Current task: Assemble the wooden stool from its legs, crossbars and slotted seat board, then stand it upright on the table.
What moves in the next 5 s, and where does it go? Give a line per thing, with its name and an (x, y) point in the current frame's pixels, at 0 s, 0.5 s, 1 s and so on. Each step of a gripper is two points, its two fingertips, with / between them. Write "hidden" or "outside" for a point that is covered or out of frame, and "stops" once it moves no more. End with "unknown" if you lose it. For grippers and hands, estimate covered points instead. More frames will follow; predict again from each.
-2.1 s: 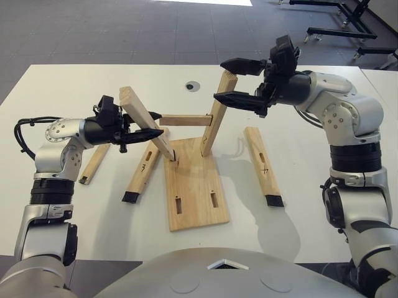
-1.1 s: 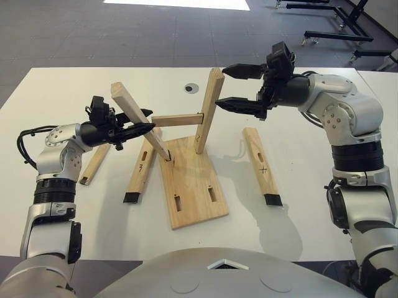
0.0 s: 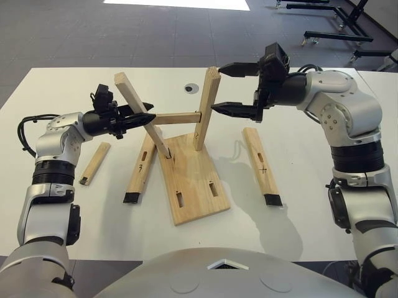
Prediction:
wooden leg: (142, 115) (149, 117) (155, 119) (158, 118) (158, 118) (158, 118) (157, 117) (157, 115) (162, 113) (160, 113) (158, 112)
wooden leg marked 2: (206, 108) (214, 109) (221, 109) (223, 109) (223, 108) (222, 108) (221, 108) (221, 107) (225, 107) (224, 107) (221, 108)
wooden crossbar: (176, 118) (182, 120) (188, 122) (190, 121) stops
left gripper: (154, 106)/(156, 115) (161, 109)/(164, 120) (169, 112)/(171, 125) (171, 112)/(173, 125) (171, 113)/(174, 125) (171, 112)/(174, 124) (170, 112)/(172, 124) (171, 111)/(172, 124) (175, 108)/(177, 122) (174, 108)/(175, 122) (170, 106)/(172, 120)
right gripper: (218, 70)/(210, 107) (211, 41)/(197, 84) (204, 12)/(183, 62) (184, 38)/(168, 87) (199, 53)/(187, 87) (255, 23)/(237, 40) (247, 63)/(237, 88) (241, 74)/(231, 99) (246, 83)/(234, 109) (245, 70)/(235, 96) (243, 74)/(232, 100)

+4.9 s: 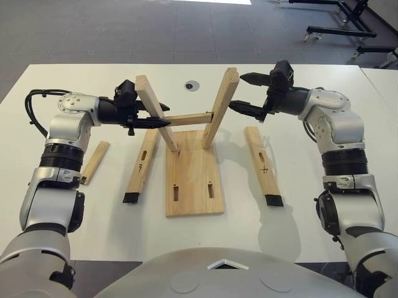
wooden leg: (156, 114) (165, 108) stops
wooden crossbar: (188, 119) (195, 115) stops
wooden crossbar: (95, 163) (95, 163) (95, 163) (95, 163) (96, 159) (134, 101) (195, 30) (209, 39) (213, 35) (238, 64) (277, 114)
left gripper: (170, 109)/(171, 122) (169, 91)/(173, 112) (123, 117)/(128, 130) (86, 166)/(96, 166) (86, 166)/(99, 168) (119, 110)/(129, 117) (170, 39)/(180, 56) (183, 50)/(192, 66) (183, 47)/(193, 64) (148, 45)/(166, 63) (90, 44)/(120, 61)
right gripper: (239, 77)/(228, 104) (259, 63)/(246, 84) (268, 69)/(256, 88) (265, 103)/(252, 120) (265, 98)/(251, 114) (247, 59)/(231, 71) (213, 9)/(199, 14) (210, 7)/(202, 8) (215, 4)/(209, 4) (240, 38)/(235, 38) (278, 96)/(273, 97)

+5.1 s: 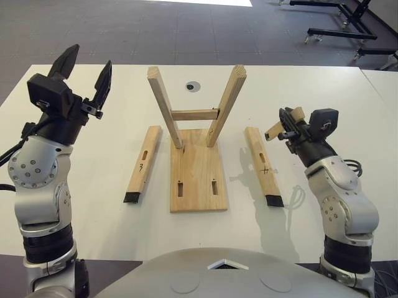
wooden crossbar: (285, 124) (276, 134) (267, 125) (277, 92) (286, 94) (286, 117) (283, 143) (286, 143) stops
left gripper: (78, 44)/(111, 60) (80, 51)/(111, 67) (81, 56)/(111, 71) (90, 40)/(118, 51) (80, 34)/(109, 40) (69, 41)/(98, 46) (59, 51)/(89, 55) (56, 55)/(86, 59) stops
right gripper: (286, 108)/(280, 109) (277, 119)/(272, 120) (268, 110)/(263, 112) (282, 77)/(276, 78) (292, 78)/(286, 79) (290, 100)/(284, 102) (285, 126)/(280, 128) (288, 127)/(282, 128) stops

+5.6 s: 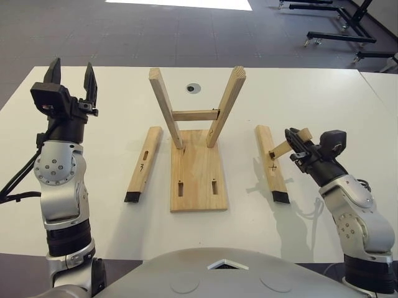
wooden crossbar: (290, 144) (295, 139) (300, 140) (305, 146) (305, 147) (305, 148) (305, 150) (298, 123) (291, 96) (290, 121) (292, 141)
left gripper: (59, 58)/(90, 62) (61, 63)/(91, 67) (64, 67)/(93, 72) (67, 70)/(96, 75) (74, 68)/(102, 74) (80, 66)/(108, 73) (86, 64)/(113, 73) (82, 60)/(109, 68) (77, 57)/(105, 64) (69, 66)/(97, 72) (68, 73)/(97, 79)
right gripper: (291, 128)/(285, 130) (298, 123)/(293, 124) (304, 124)/(300, 125) (310, 130)/(305, 131) (311, 131)/(306, 132) (312, 132)/(307, 133) (313, 133)/(308, 133) (307, 106)/(302, 106) (300, 78)/(295, 78) (296, 105)/(291, 104) (297, 125)/(292, 125)

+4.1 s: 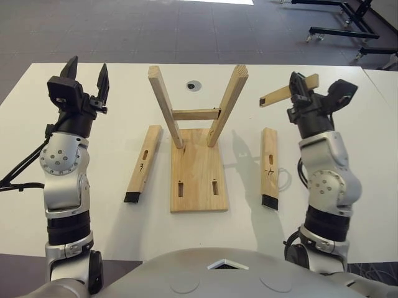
wooden crossbar: (289, 91) (290, 129) (293, 143) (296, 149) (297, 151) (298, 150) (298, 150) (296, 152) (297, 152) (289, 144) (261, 112)
wooden leg marked 4: (269, 168) (269, 168) (269, 168) (269, 168) (270, 169) (271, 169) (271, 169) (269, 169) (269, 169) (265, 167) (250, 159)
left gripper: (76, 56)/(104, 63) (67, 69)/(96, 75) (69, 74)/(97, 79) (72, 75)/(100, 81) (75, 74)/(103, 80) (80, 75)/(107, 81) (84, 75)/(111, 82) (87, 73)/(114, 81) (92, 73)/(118, 81) (97, 71)/(122, 79) (97, 68)/(122, 76)
right gripper: (298, 73)/(294, 72) (295, 112)/(290, 112) (298, 126)/(293, 126) (301, 133)/(296, 133) (302, 136)/(297, 136) (303, 134)/(298, 134) (303, 135)/(298, 135) (302, 137)/(297, 137) (304, 137)/(299, 137) (295, 130)/(290, 130) (265, 99)/(259, 99)

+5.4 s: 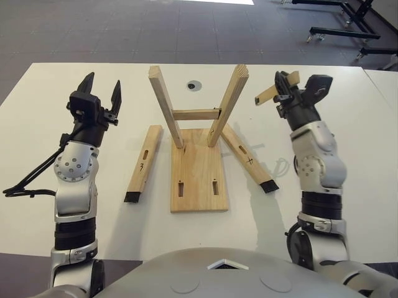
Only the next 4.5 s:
wooden crossbar: (277, 88) (267, 112) (259, 132) (257, 135) (256, 137) (249, 138) (252, 139) (257, 141) (261, 132) (261, 132)
right gripper: (283, 71)/(277, 72) (269, 96)/(264, 97) (258, 116)/(252, 118) (255, 119)/(250, 122) (253, 122)/(248, 125) (245, 124)/(240, 127) (248, 125)/(243, 127) (254, 128)/(249, 130) (280, 94)/(261, 97) (294, 68)/(266, 71)

